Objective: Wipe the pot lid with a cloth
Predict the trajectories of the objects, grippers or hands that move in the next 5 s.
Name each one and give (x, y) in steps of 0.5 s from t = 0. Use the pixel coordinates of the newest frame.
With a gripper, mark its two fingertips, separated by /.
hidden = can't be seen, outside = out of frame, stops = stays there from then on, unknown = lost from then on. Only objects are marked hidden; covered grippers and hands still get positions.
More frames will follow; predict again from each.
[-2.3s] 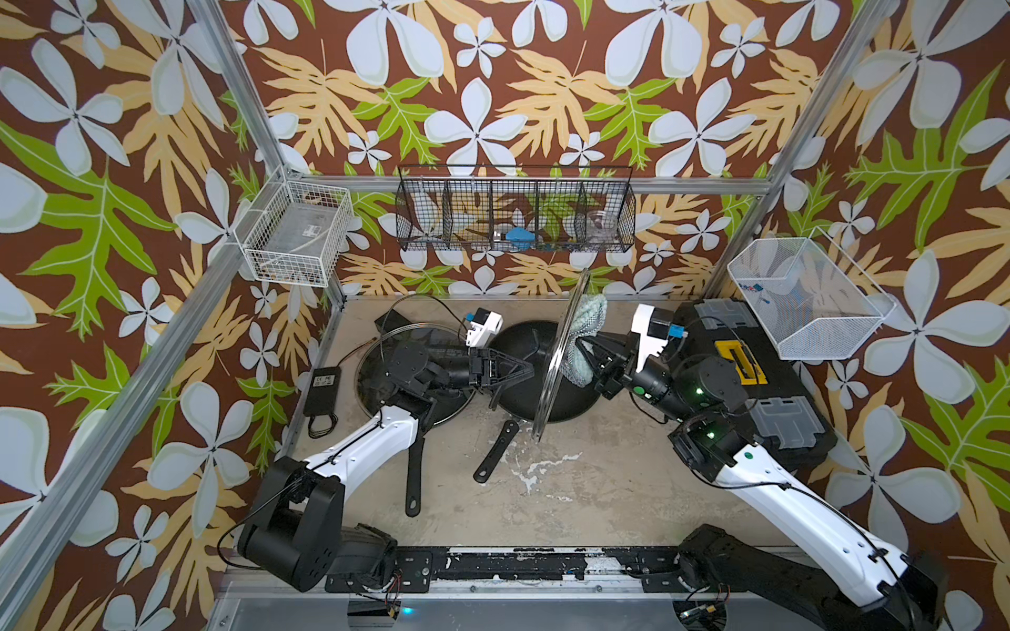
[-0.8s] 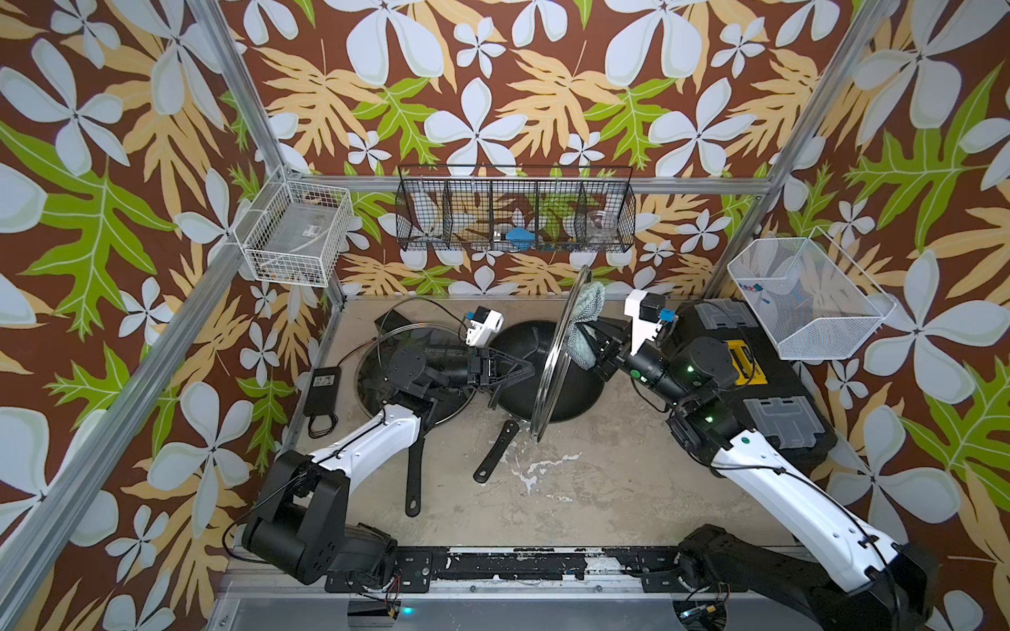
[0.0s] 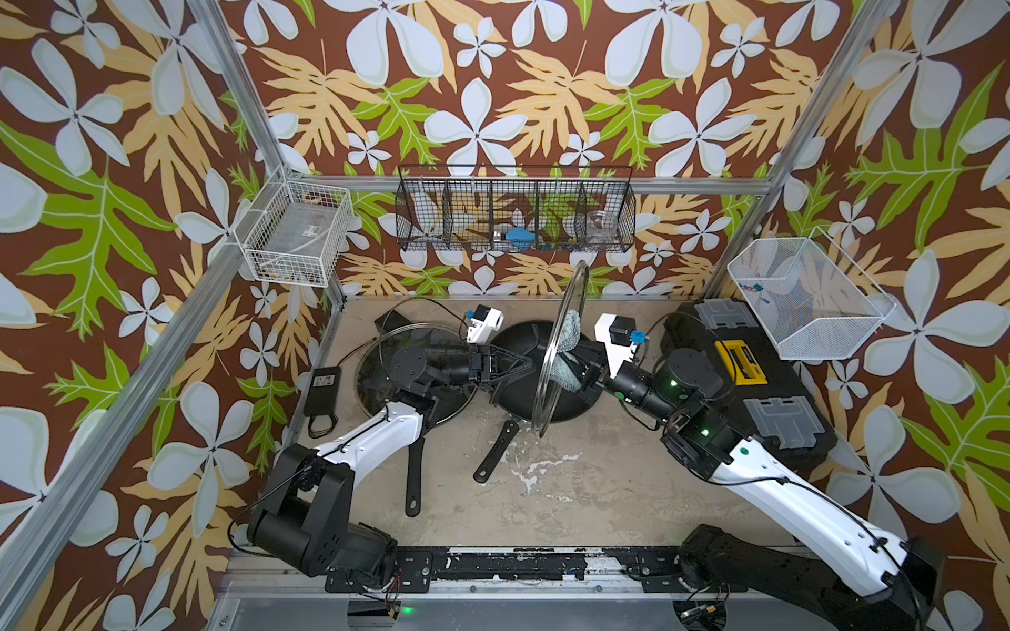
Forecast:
pale green cloth: (565, 350) (590, 297) (567, 353) (558, 395) (575, 351) (585, 305) (581, 331) (569, 365) (562, 369) (566, 334) (554, 395)
robot's right gripper: (553, 344)/(555, 342) (587, 289)/(589, 287) (556, 348)/(558, 345) (542, 401)/(543, 398) (571, 346)/(573, 345) (577, 290)/(579, 288) (575, 318)/(577, 317) (564, 370)/(565, 368) (555, 369)/(556, 366) (551, 334)/(552, 331) (541, 397)/(542, 394)

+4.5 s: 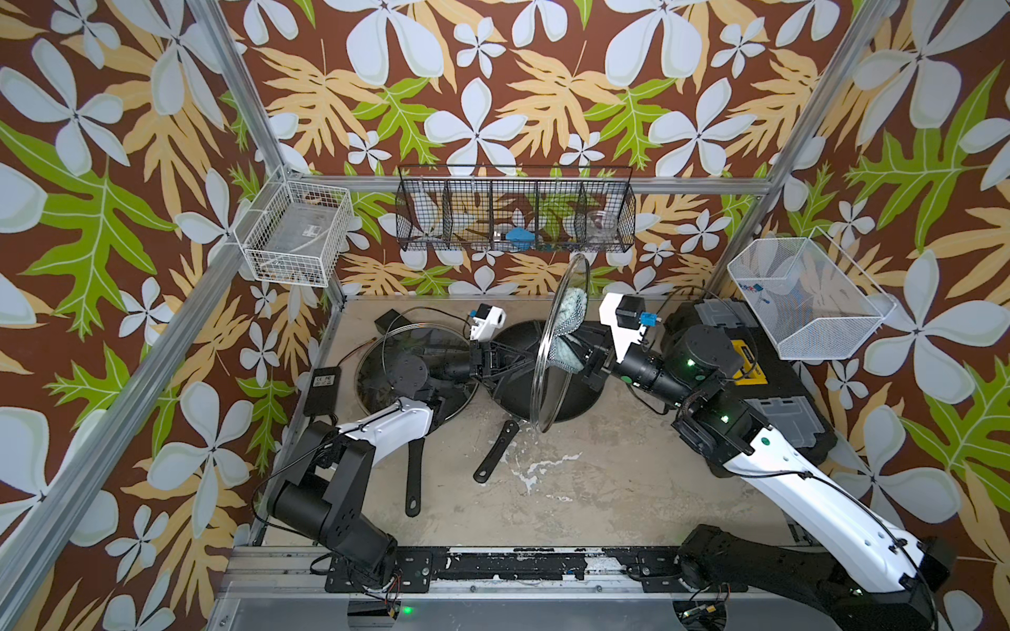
pale green cloth: (567, 330) (552, 398) (570, 366) (575, 322) (566, 327) (580, 290) (590, 302) (576, 356) (558, 390) (563, 369) (577, 322)
robot's right gripper: (552, 327)/(553, 324) (541, 397)/(542, 394) (566, 363)/(568, 361) (575, 294)/(577, 292) (548, 332)/(549, 328) (579, 273)/(581, 271) (586, 298)/(589, 297) (574, 352)/(575, 350) (546, 386)/(547, 383) (561, 381)/(563, 379) (576, 305)/(578, 304)

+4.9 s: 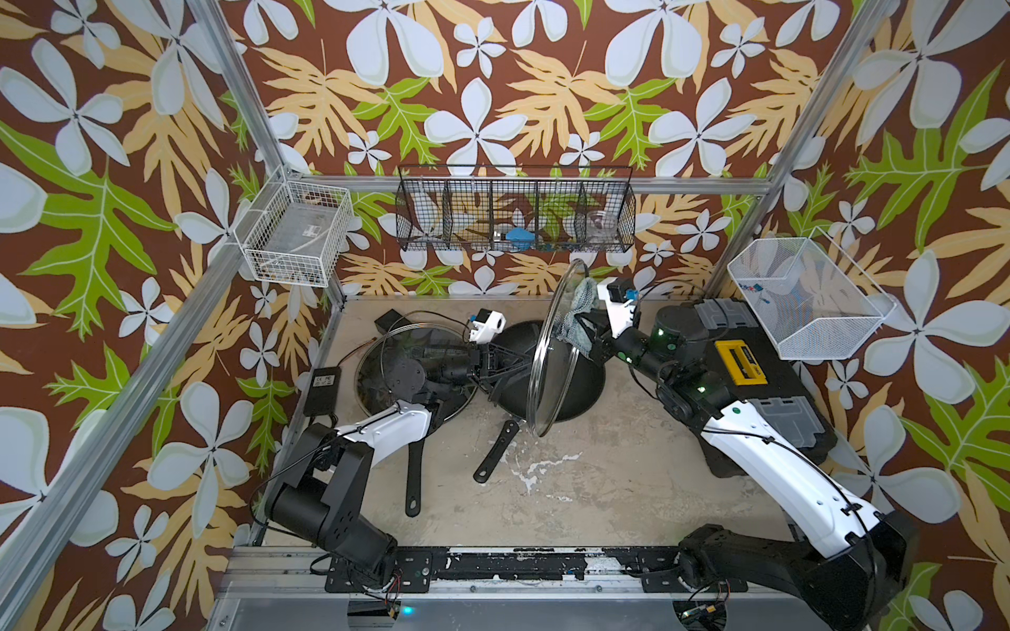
pale green cloth: (579, 317) (563, 355) (560, 357) (582, 328) (573, 331) (560, 363) (600, 306) (565, 353) (567, 342) (578, 334) (554, 386)
robot's right gripper: (575, 313)/(577, 312) (554, 351)/(555, 348) (548, 352)/(550, 349) (587, 299)/(590, 298) (564, 327)/(565, 325) (552, 357)/(553, 355) (593, 299)/(596, 298) (555, 349)/(556, 347) (559, 339)/(561, 337) (582, 309)/(584, 308) (544, 384)/(545, 381)

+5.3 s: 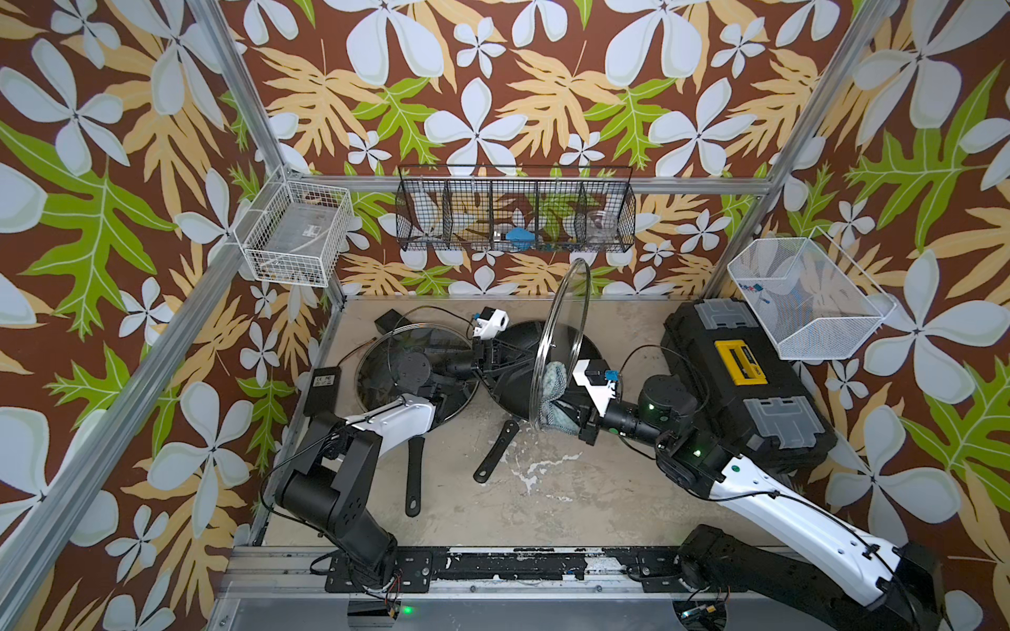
glass pot lid: (560, 345) (559, 347) (551, 333) (535, 334) (520, 349) (515, 349) (514, 349) (514, 365) (511, 378) stops
pale green cloth: (555, 398) (579, 336) (618, 325) (608, 348) (562, 359) (531, 375) (522, 376) (531, 346) (533, 321) (492, 332) (470, 337)
robot's left gripper: (537, 361)/(533, 354) (536, 361)/(533, 354) (531, 345)/(531, 344) (500, 352)/(510, 352) (489, 357)/(503, 362) (489, 361)/(502, 370) (490, 360)/(502, 369) (494, 380)/(502, 394) (487, 381)/(490, 395) stops
robot's right gripper: (547, 395)/(549, 393) (576, 322)/(579, 321) (613, 318)/(615, 317) (622, 331)/(625, 329) (550, 362)/(553, 360) (528, 374)/(531, 372) (545, 361)/(548, 359) (531, 319)/(533, 317) (545, 319)/(548, 317) (483, 336)/(485, 334) (494, 321)/(496, 319)

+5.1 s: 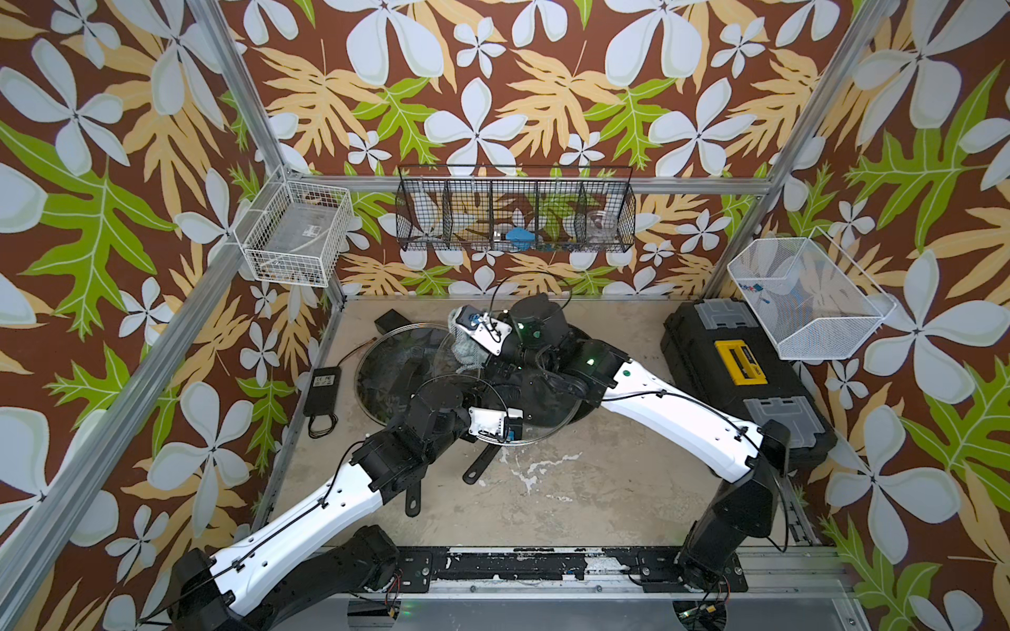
glass pot lid: (510, 375) (513, 372) (519, 358) (521, 343) (518, 335) (527, 368) (530, 386) (530, 384) (530, 368) (528, 365) (528, 359)
pale green cloth: (467, 338) (514, 314) (533, 334) (527, 363) (540, 367) (542, 321) (498, 325) (542, 318) (546, 361) (564, 355) (539, 382)
robot's left gripper: (488, 382)/(488, 396) (490, 379)/(491, 393) (489, 366)/(498, 379) (491, 356)/(504, 366) (492, 353)/(505, 364) (501, 379)/(507, 394) (504, 384)/(507, 399) (505, 384)/(508, 400) (503, 373)/(510, 388) (500, 368)/(510, 382) (499, 365)/(511, 377)
robot's right gripper: (472, 337)/(474, 335) (515, 313)/(517, 311) (569, 345)/(571, 343) (529, 384)/(531, 381) (545, 363)/(547, 360) (554, 307)/(556, 305) (481, 331)/(483, 329) (544, 314)/(546, 312) (551, 359)/(554, 357) (577, 348)/(579, 346) (534, 390)/(536, 388)

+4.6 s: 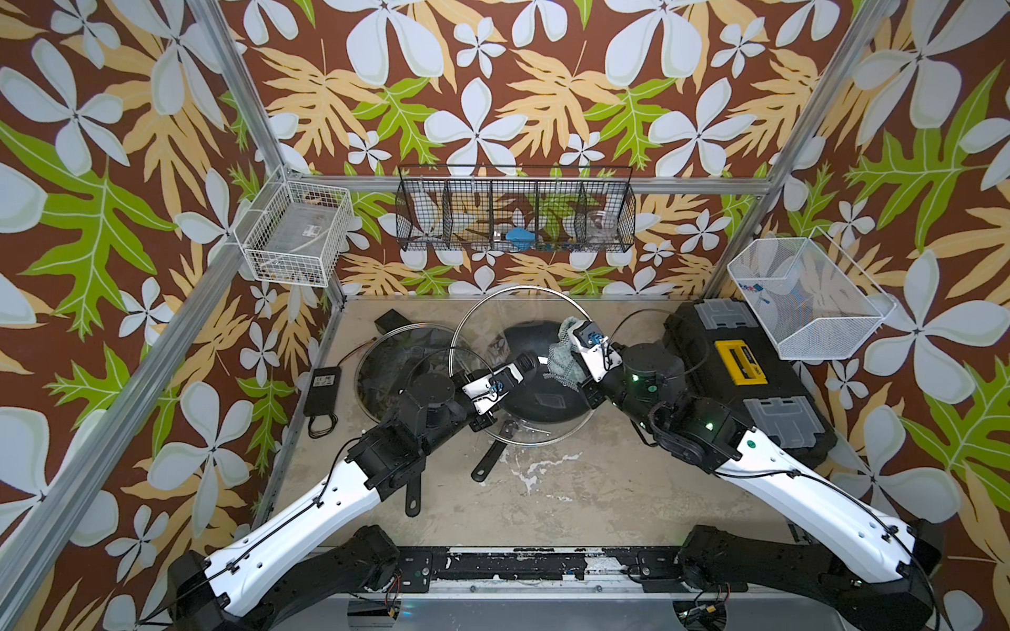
glass pot lid: (527, 364) (529, 358) (529, 357) (529, 342) (529, 361) (527, 369) (523, 357) (526, 346) (529, 349) (531, 361) (542, 366)
pale green cloth: (567, 353) (535, 386) (554, 355) (538, 382) (536, 323) (506, 320) (554, 332) (545, 371) (565, 379) (619, 362) (637, 380)
robot's left gripper: (500, 368)/(510, 382) (499, 364)/(511, 376) (500, 362)/(512, 373) (499, 351)/(512, 361) (504, 369)/(512, 383) (504, 372)/(508, 387) (497, 364)/(506, 378) (495, 353)/(508, 364) (497, 356)/(509, 367) (506, 365)/(517, 376) (522, 360)/(533, 369)
robot's right gripper: (571, 354)/(573, 352) (540, 383)/(542, 381) (559, 354)/(562, 352) (542, 379)/(544, 377) (554, 316)/(556, 314) (498, 326)/(500, 323) (564, 324)/(566, 322) (537, 392)/(539, 389) (584, 336)/(586, 334) (631, 346)/(634, 345) (648, 385)/(651, 384)

